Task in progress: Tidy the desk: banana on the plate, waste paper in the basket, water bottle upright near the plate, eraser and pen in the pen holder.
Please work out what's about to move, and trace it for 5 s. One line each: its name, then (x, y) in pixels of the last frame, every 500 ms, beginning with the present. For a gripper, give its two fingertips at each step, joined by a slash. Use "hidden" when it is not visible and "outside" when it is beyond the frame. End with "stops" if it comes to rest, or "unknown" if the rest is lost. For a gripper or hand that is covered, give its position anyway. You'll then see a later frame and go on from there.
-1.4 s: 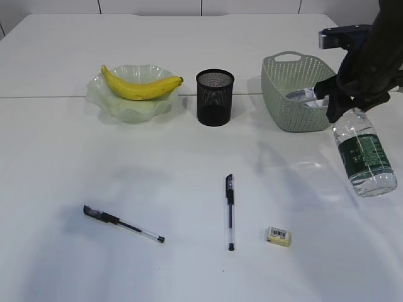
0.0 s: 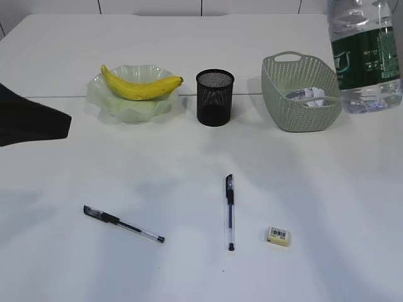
clear water bottle with green label: (363, 42) (331, 25) (303, 12) (267, 8) (199, 18) (152, 25) (128, 28) (103, 34) (98, 35) stops
robot's left gripper: (45, 115)/(65, 120) (74, 70)/(87, 77) (85, 36)/(90, 48) (104, 25)/(107, 30) (106, 13)/(108, 18) (114, 9)/(113, 16) (116, 2)/(115, 12) outside/(115, 8) outside outside outside

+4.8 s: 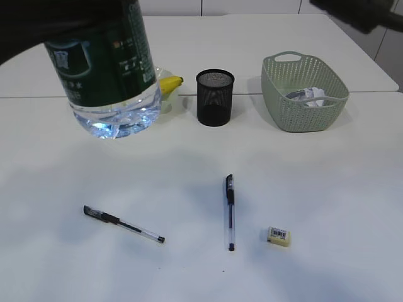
clear water bottle with green label: (98, 36) (97, 36) (96, 36) (97, 37) (97, 40) (98, 41) (97, 39) (84, 38) (74, 42) (77, 61) (57, 67)
robot's left gripper: outside outside outside outside outside outside outside outside/(108, 4) (74, 3)/(97, 15) (81, 37)/(103, 50) (68, 58)/(90, 70)
robot's right gripper: outside outside outside outside outside outside outside outside outside outside (269, 17)/outside

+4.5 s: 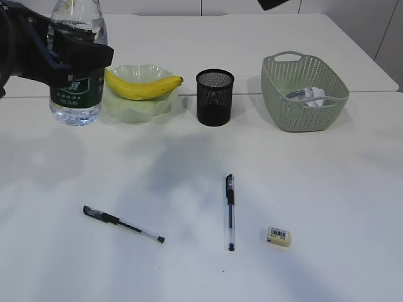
clear water bottle with green label: (77, 62) (56, 67) (36, 73) (18, 76) (18, 86) (16, 78) (25, 73) (44, 77) (63, 81) (75, 96) (81, 111)
robot's left gripper: (80, 38)/(102, 50) (67, 59)/(89, 70) (38, 63)/(63, 74) (7, 67)/(33, 80) (13, 83)/(36, 101) outside/(26, 76) (22, 55)/(51, 54) (41, 63)/(66, 64) (57, 74)/(80, 77) (71, 90)/(92, 93) (74, 107)/(95, 109)
robot's right gripper: outside (269, 20)/outside (270, 36)/(301, 10) (271, 36)/(301, 10) (271, 36)/(302, 11) (275, 45)/(306, 19) (281, 55)/(311, 30) (282, 86)/(311, 61) (279, 89)/(309, 64) stops

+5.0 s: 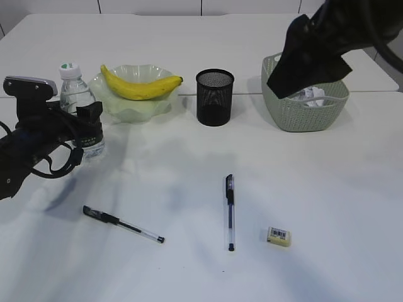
robot's left gripper: (75, 107)/(95, 109) (80, 104)/(100, 105) (79, 103)/(102, 105) (76, 102)/(104, 105) (68, 114)/(97, 117) (50, 115)/(82, 118) (29, 106)/(64, 109) outside/(20, 93) outside outside outside
robot's right gripper: (277, 87)/(307, 63) (275, 105)/(304, 80) (273, 102)/(303, 78) (271, 101)/(301, 78) (271, 101)/(301, 77) (272, 102)/(301, 79) (287, 122)/(313, 98) (290, 128)/(316, 103) (331, 191)/(353, 160) (329, 227)/(350, 194) (322, 221)/(342, 188)

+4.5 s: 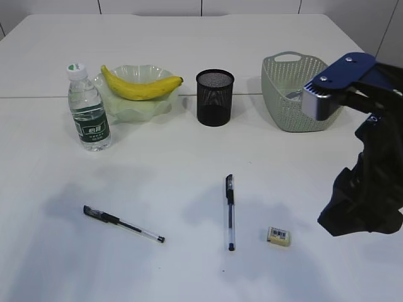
robot's right gripper: (329, 227)/(350, 194) (322, 220)/(342, 187) (321, 232)/(339, 197) (308, 256)/(319, 221) (289, 255)/(294, 225) (283, 252)/(286, 221) (277, 248)/(279, 218) (274, 245)/(276, 216) (274, 245)/(275, 222) (278, 243)/(279, 233) (286, 246)/(286, 238)

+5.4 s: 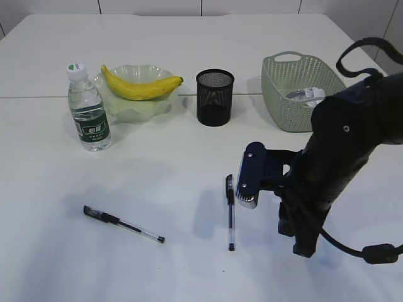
robot's right gripper: (287, 232)/(287, 224) (268, 191)/(270, 183) (249, 152)/(253, 146) (252, 118)/(257, 113) (250, 85)/(256, 80) (237, 75)/(242, 71) (229, 68)/(235, 65) (220, 65)/(225, 61) (222, 68)/(227, 65) (221, 72)/(226, 69) (220, 72)/(227, 68)

